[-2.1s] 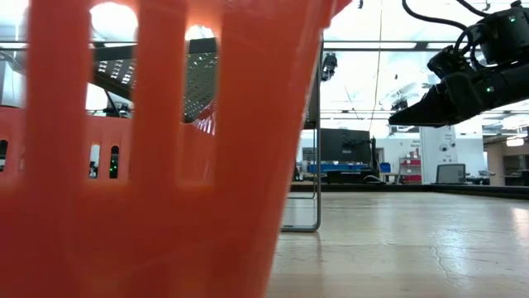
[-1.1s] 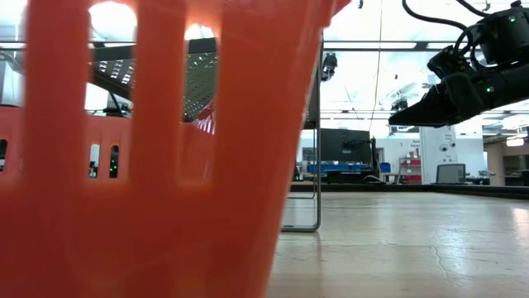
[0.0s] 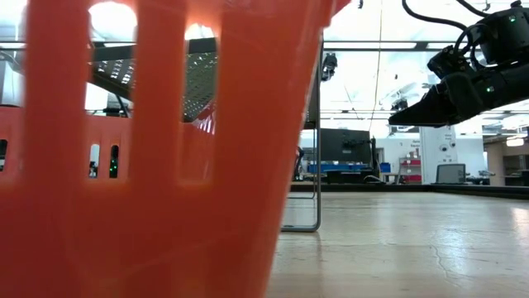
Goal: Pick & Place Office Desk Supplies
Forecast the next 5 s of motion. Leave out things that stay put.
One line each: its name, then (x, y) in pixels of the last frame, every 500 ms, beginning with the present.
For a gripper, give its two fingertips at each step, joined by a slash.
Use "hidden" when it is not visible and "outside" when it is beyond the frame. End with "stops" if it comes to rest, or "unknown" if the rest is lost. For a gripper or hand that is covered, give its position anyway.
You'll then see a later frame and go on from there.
red plastic basket: (123, 149) (89, 142) (76, 122) (79, 99) hidden hidden hidden hidden hidden hidden (184, 19)

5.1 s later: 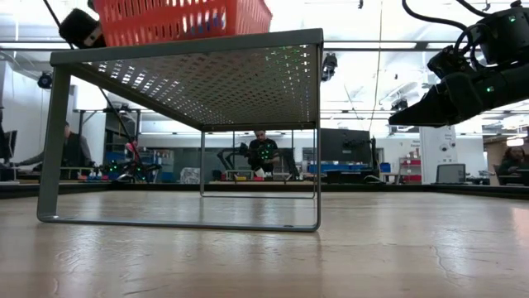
left gripper: (162, 30)/(165, 30) (161, 31)/(165, 31) (161, 31)/(164, 31) (160, 32)/(164, 32) (152, 33)/(168, 29) (145, 33)/(172, 26) outside outside outside outside (136, 7)/(149, 7)

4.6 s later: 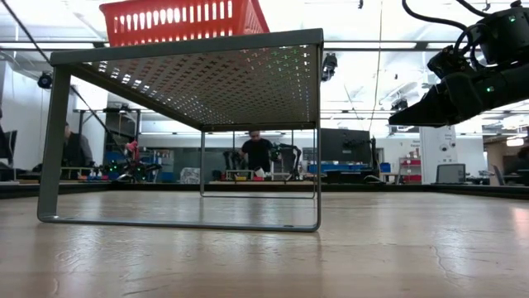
left gripper: outside (136, 7)/(149, 7) (129, 48)/(139, 48) (124, 74)/(133, 74) (125, 78)/(132, 78) (125, 82)/(131, 82) (126, 85)/(130, 85) stops
right gripper: (388, 122)/(390, 119) (388, 122)/(390, 119) (388, 122)/(390, 119) (388, 119)/(390, 116) (387, 113)/(389, 109) (385, 106)/(387, 101) (388, 100)/(391, 93) (398, 93)/(403, 84) (403, 88)/(408, 81) stops

